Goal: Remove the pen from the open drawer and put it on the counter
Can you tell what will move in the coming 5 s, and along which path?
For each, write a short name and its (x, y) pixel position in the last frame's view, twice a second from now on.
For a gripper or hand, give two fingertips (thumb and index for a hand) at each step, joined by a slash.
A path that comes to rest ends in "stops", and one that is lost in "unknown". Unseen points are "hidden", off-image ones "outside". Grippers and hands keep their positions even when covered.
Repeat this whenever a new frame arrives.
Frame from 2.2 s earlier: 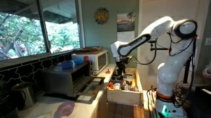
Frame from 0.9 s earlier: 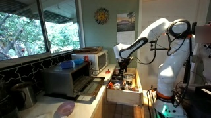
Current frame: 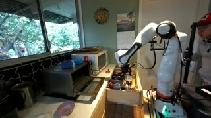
human hand: (185, 59)/(183, 62) (184, 60)/(182, 62) (180, 60)/(178, 63) (181, 62)/(178, 64) (180, 63)/(178, 66) (178, 63)/(175, 66) (180, 59)/(178, 62) (181, 61)/(178, 63) (180, 60)/(177, 63) stops
gripper: (130, 76)/(125, 79) (131, 76)/(125, 79) (134, 74)/(128, 77) (135, 74)/(129, 76) (134, 76)/(129, 78) (133, 78)/(127, 79) (132, 79)/(127, 80) (128, 80)/(126, 80) (130, 81)/(127, 81) stops

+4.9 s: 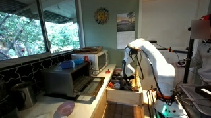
dark pen: (127, 85) (127, 85) (127, 85) (127, 83) (127, 76) (124, 69) (119, 69) (109, 70) (105, 72) stops
human hand: (180, 62)/(177, 65) (180, 62)/(177, 65) (181, 60)/(178, 63) (181, 52)/(178, 54) (180, 49)/(177, 52) (184, 51)/(182, 54) (196, 59)/(193, 62) (198, 62)/(194, 65) (197, 66)/(193, 69) (196, 62)/(192, 65) (195, 59)/(192, 61)
gripper: (129, 81)/(127, 81) (128, 82)/(127, 82) (128, 82)/(127, 82) (130, 79)/(129, 79) (129, 75)/(129, 75) (125, 68)/(124, 68) (119, 67)/(119, 66) (110, 68)/(109, 67) (105, 71)/(105, 71) (105, 74)/(104, 73) (107, 74)/(104, 73)

